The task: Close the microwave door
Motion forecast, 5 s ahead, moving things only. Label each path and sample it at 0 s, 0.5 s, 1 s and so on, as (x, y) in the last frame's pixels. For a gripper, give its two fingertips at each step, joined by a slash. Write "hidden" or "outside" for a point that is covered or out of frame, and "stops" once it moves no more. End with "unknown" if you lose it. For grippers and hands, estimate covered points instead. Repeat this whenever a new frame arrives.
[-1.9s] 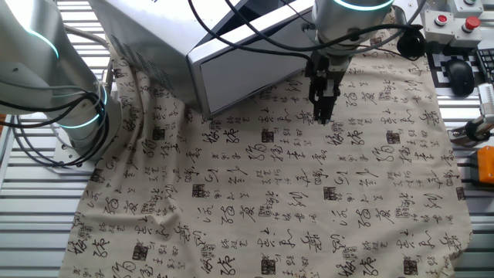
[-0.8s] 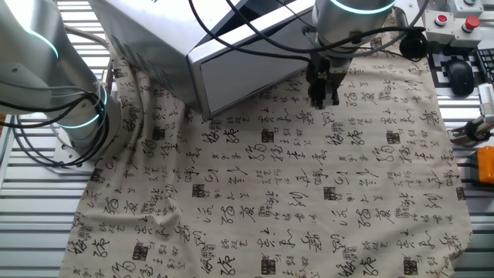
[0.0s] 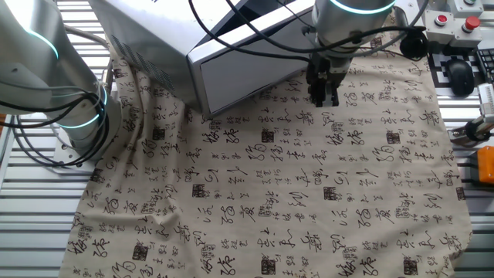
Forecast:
gripper: (314, 101)/(314, 101) (311, 98)/(311, 98) (310, 88)/(310, 88) (309, 84)/(309, 84) (309, 83)/(309, 83) (317, 80)/(317, 80) (338, 66)/(338, 66) (336, 66)/(336, 66) (339, 60)/(339, 60) (339, 40)/(339, 40) (329, 25)/(329, 25)

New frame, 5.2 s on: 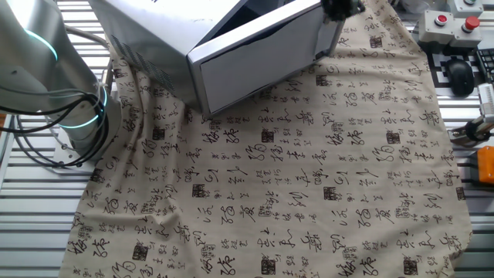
silver microwave door: (266, 52) (266, 52) (266, 52) (262, 48) (258, 44) (253, 41) (251, 39) (248, 38) stops
gripper: (325, 20)/(325, 20) (324, 19)/(324, 19) (323, 17)/(323, 17) (316, 4)/(316, 4) outside outside outside outside outside (302, 1)/(302, 1) (302, 0)/(302, 0)

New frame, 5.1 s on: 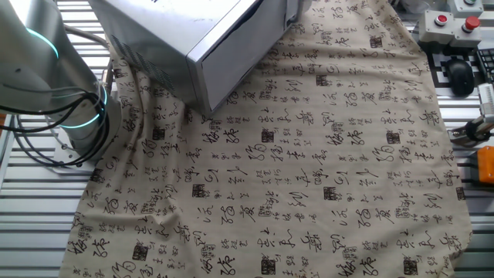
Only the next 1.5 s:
gripper: outside (305, 24)/(305, 24) (319, 52)/(319, 52) (319, 58)/(319, 58)

